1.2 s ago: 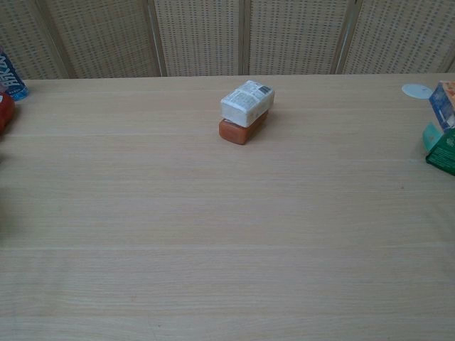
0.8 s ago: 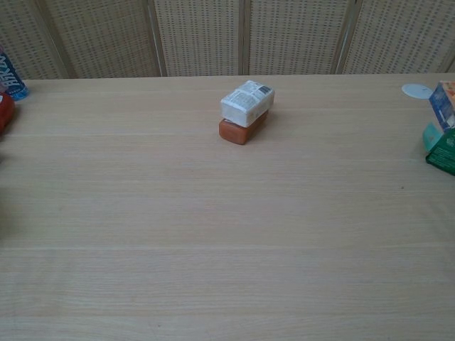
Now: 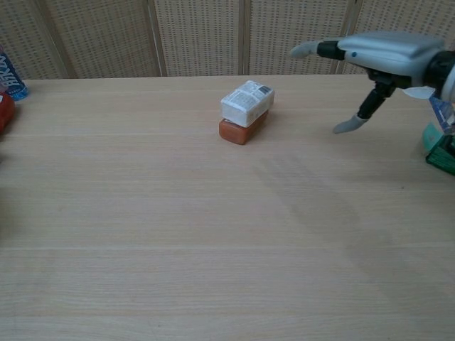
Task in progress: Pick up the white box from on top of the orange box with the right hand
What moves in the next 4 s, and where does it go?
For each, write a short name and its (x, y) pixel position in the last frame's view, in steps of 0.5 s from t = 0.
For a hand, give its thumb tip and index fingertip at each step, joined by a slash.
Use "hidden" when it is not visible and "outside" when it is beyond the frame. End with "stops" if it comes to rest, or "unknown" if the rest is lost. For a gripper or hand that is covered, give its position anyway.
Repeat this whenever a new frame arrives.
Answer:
white box: (247, 103) (247, 103) (247, 103) (247, 103) (247, 103) (249, 107) (254, 114) (260, 99) (237, 27)
five-fingered robot hand: (335, 131)/(291, 54) (288, 131)/(252, 64) (262, 129)/(232, 67) (259, 130)/(229, 72) (259, 136)/(231, 80) (257, 135)/(235, 90) (258, 130)/(244, 103) (264, 117)/(251, 87) (242, 44)/(232, 22)

